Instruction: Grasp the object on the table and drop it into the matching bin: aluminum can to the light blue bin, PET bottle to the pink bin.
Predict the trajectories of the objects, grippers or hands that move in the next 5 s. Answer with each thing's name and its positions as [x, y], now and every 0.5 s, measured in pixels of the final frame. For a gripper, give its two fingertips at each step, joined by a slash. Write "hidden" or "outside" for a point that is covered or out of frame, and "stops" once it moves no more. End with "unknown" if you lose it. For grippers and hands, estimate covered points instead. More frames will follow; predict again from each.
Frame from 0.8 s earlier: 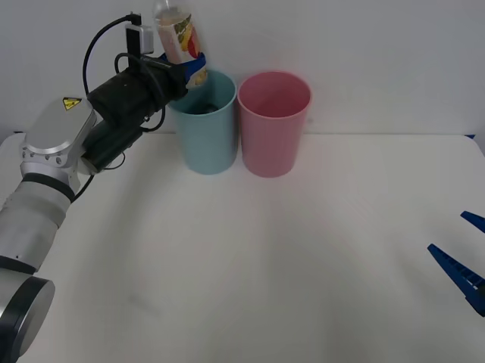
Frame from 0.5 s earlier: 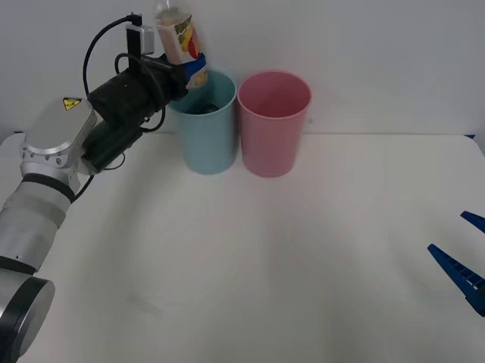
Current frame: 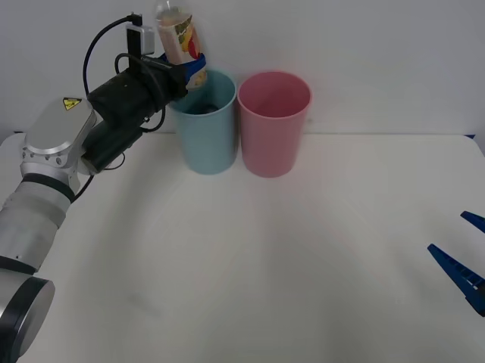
PET bottle with red cap: [180, 38] [180, 39] [197, 33] [215, 28] [243, 23] [271, 30] [272, 48] [272, 85] [270, 116] [267, 122] [266, 123]
robot's left gripper: [197, 51]/[189, 48] [197, 51]/[189, 49] [202, 47]/[194, 45] [223, 38]/[214, 36] [255, 33]/[246, 31] [282, 42]/[272, 40] [285, 43]/[273, 40] [302, 47]/[257, 38] [299, 45]/[254, 37] [272, 32]/[230, 26] [211, 42]/[175, 36]

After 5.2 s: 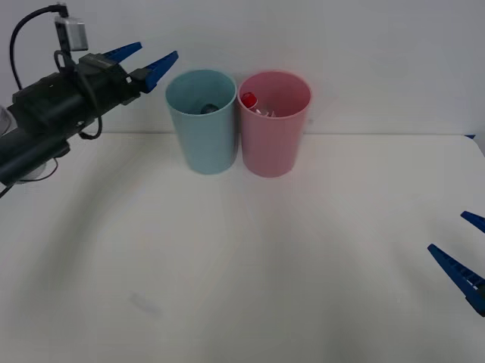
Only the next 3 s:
robot's left gripper: [172, 53]/[139, 44] [77, 102]/[45, 82] [38, 174]/[8, 144] [33, 227]/[0, 192] [37, 232]/[4, 199] stops

